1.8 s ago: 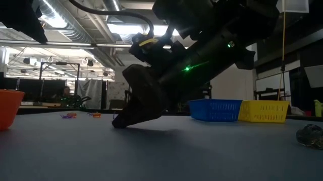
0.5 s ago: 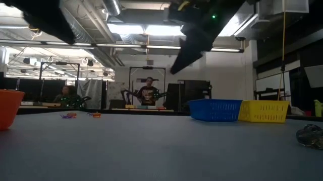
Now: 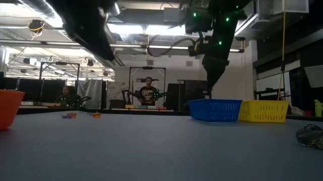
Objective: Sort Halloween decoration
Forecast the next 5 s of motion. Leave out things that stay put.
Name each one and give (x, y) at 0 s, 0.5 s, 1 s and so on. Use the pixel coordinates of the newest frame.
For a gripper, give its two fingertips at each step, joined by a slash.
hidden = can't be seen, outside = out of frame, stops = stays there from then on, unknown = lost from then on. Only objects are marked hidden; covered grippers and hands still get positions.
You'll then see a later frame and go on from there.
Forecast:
robot's left gripper: (109, 61)/(112, 60) (115, 78)/(118, 79) (92, 85)/(95, 87) (92, 98)/(96, 101) (102, 103)/(107, 104) (98, 113)/(103, 114) (95, 114)/(100, 116) (96, 114)/(101, 116) (96, 116)/(101, 118) stops

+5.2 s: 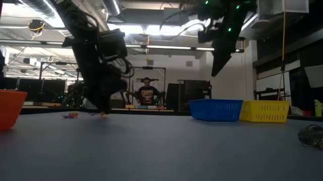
small orange pumpkin: (103, 113) (128, 102) (161, 75) (178, 59) (201, 61) (227, 68) (249, 75) hidden hidden hidden hidden
robot's left gripper: (105, 113)/(108, 113) (128, 103)/(132, 102) (161, 74)/(164, 71) (176, 51)/(178, 47) (216, 53)/(219, 49) (246, 62)/(250, 58) (247, 71)/(251, 69) (244, 73)/(253, 68) (244, 73)/(254, 68) (282, 60)/(293, 51) (320, 71)/outside
robot's right gripper: (212, 78)/(213, 77) (225, 53)/(226, 54) (236, 48)/(235, 48) (236, 48)/(235, 48) (243, 44)/(243, 45) (245, 40)/(245, 41) stops

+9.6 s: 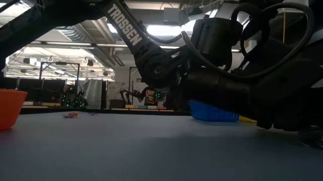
robot's left gripper: outside outside outside outside (257, 3)/(257, 3) outside (80, 22)/(80, 22) outside outside outside outside
robot's right gripper: (244, 38)/(244, 40) (245, 38)/(244, 40) (245, 38)/(244, 40) (245, 38)/(244, 40) (245, 38)/(245, 40) (245, 38)/(245, 40) (246, 36)/(245, 39) (242, 26)/(240, 33) (236, 18)/(231, 27) (239, 21)/(231, 33) (306, 34)/(278, 49)

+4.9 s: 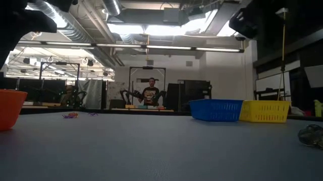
robot's right gripper: (290, 31)/(268, 45) outside/(300, 79) outside/(294, 130) outside/(295, 139) outside/(297, 146) outside/(304, 147) (322, 119)/(296, 118) (243, 50)/(228, 53) outside outside outside

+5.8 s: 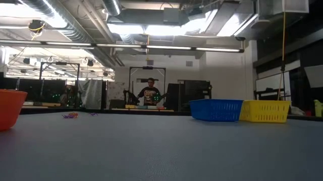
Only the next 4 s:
robot's right gripper: outside outside outside outside outside outside outside/(126, 1) stops

